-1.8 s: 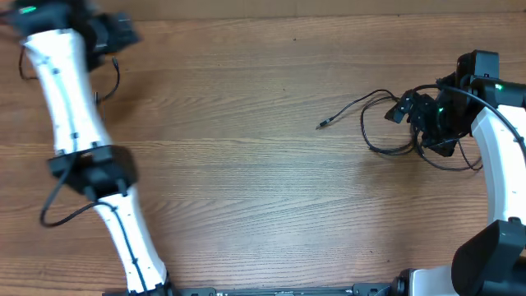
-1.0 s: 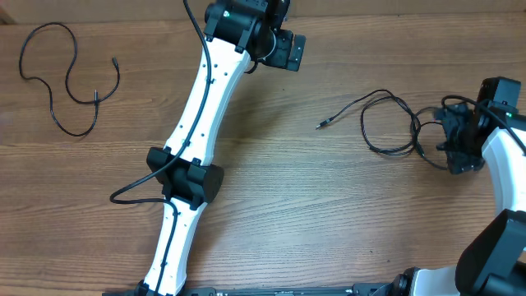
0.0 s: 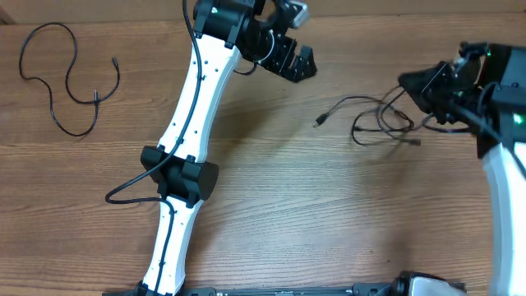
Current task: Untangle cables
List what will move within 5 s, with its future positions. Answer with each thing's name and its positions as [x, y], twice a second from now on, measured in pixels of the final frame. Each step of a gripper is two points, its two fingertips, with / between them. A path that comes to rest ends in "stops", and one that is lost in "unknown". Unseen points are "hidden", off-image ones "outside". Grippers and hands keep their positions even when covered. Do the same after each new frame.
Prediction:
black cable with silver plugs: [396, 115] [382, 123] [376, 129] [373, 136] [378, 132] [384, 128] [386, 127] [382, 129] [368, 107] [355, 85] [352, 59]
coiled black USB cable: [372, 122] [354, 153] [349, 172] [352, 169] [352, 169] [352, 167] [353, 163] [351, 160] [342, 145] [332, 130] [355, 106]
robot's left gripper: [283, 59]/[315, 71] [325, 71]/[345, 92] [332, 90]/[350, 113] [371, 101]/[375, 131] [389, 101]/[397, 130] [405, 120]/[417, 140] [400, 123]/[400, 124] [390, 120]/[390, 120] [347, 53]/[347, 53] [370, 44]/[370, 44] [379, 4]/[379, 4]
robot's right gripper: [403, 81]/[403, 81] [390, 83]/[390, 83] [413, 75]/[413, 75] [411, 69]/[411, 69] [432, 64]/[432, 64] [439, 59]/[439, 60] [441, 67]/[441, 68] [443, 75]/[448, 92] [394, 108]/[414, 130] [347, 107]/[375, 123] [376, 103]/[376, 103]

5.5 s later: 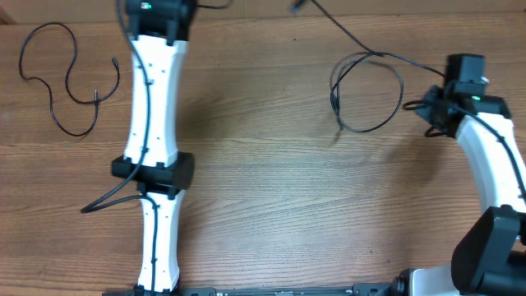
black cable with silver plugs: [345, 59] [308, 34] [175, 12] [139, 37] [149, 67] [127, 94] [86, 136] [45, 177] [43, 192] stops
coiled black USB cable: [376, 92] [442, 116] [487, 127] [486, 134] [474, 147] [465, 155] stops
robot's left gripper: outside outside outside [134, 11]/[134, 11] [116, 39]/[116, 38] [98, 116]/[98, 115] outside outside outside [14, 240]/[27, 202] [37, 153]/[60, 113]
robot's right gripper: [440, 113]/[441, 114] [524, 148]/[524, 148] [521, 139]/outside [496, 124]/[507, 154] [491, 122]/[501, 152] [490, 121]/[500, 152] [488, 119]/[498, 153] [487, 116]/[497, 155] [482, 122]/[493, 162] [418, 107]/[442, 139] [454, 114]/[477, 149]

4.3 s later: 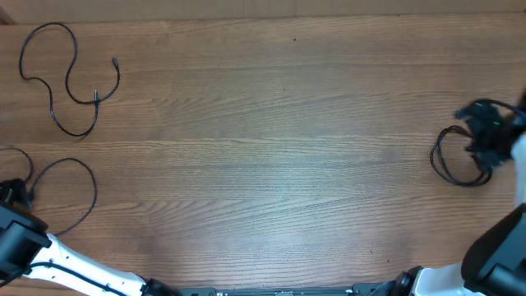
coiled black USB cable: [465, 155] [465, 155] [465, 155] [465, 155] [465, 155] [463, 155] [436, 151] [350, 147] [324, 146] stops
robot's left gripper: [13, 244]/[28, 206] [10, 198]/[24, 155] [98, 114]/[131, 85] [141, 105]/[179, 83] [147, 107]/[185, 86] [158, 107]/[197, 88] [174, 107]/[213, 90] [170, 101]/[209, 84] [192, 107]/[230, 88] [266, 147]/[305, 140] [270, 150]/[303, 149]
robot's right gripper: [457, 116]/[474, 153] [412, 111]/[438, 142] [453, 113]/[482, 142] [435, 128]/[447, 138] [405, 127]/[409, 130] [444, 111]/[464, 128] [419, 124]/[419, 124] [305, 132]/[308, 133] [352, 82]/[388, 100] [409, 79]/[444, 105] [410, 79]/[445, 105]

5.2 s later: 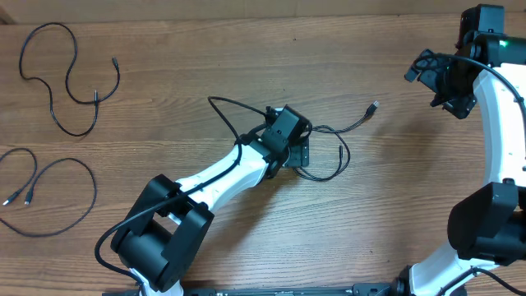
coiled black USB cable: [324, 146] [291, 136] [258, 127] [234, 119] [214, 111] [193, 109] [193, 125] [153, 123] stops
robot's left gripper: [270, 150]/[302, 150] [279, 141]/[301, 142] [260, 135]/[260, 135] [212, 101]/[213, 101] [173, 98]/[173, 98] [159, 96]/[159, 96] [161, 121]/[161, 121] [121, 134]/[121, 134] [114, 134]/[144, 111] [103, 103]/[137, 78] [127, 95]/[159, 70]

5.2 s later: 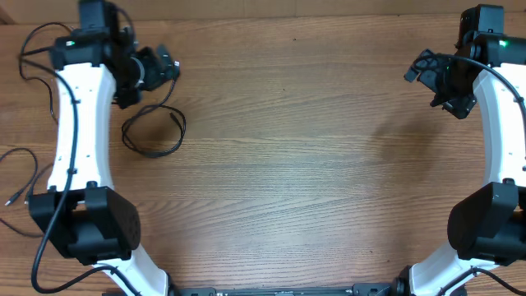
robot's left gripper: [147, 94]/[181, 73] [170, 99]/[206, 82] [170, 94]/[210, 81] [184, 120]/[227, 114] [206, 138]/[247, 136] [172, 149]/[219, 145] [140, 177]/[191, 170] [132, 196]/[182, 188] [134, 198]/[184, 190] [117, 231]/[164, 219] [135, 231]/[178, 220]

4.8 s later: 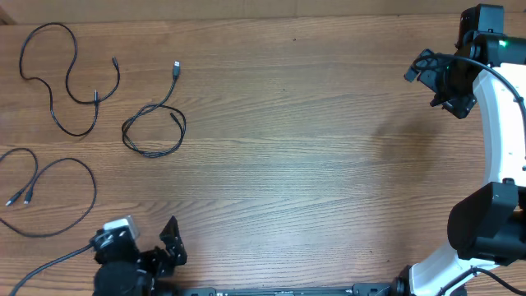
robot's left gripper: [131, 230]/[174, 219] [135, 230]/[177, 219] [132, 221]/[174, 208] [146, 175]/[192, 178] [148, 171]/[193, 176] [148, 170]/[193, 177] [145, 172]/[189, 175] stops
robot's right gripper: [410, 79]/[445, 104] [410, 79]/[445, 104] [410, 79]/[445, 104] [410, 79]/[445, 104] [410, 79]/[445, 104] [410, 79]/[445, 104] [410, 79]/[445, 104] [410, 79]/[445, 104] [410, 79]/[445, 104] [410, 79]/[445, 104] [396, 92]/[437, 109]

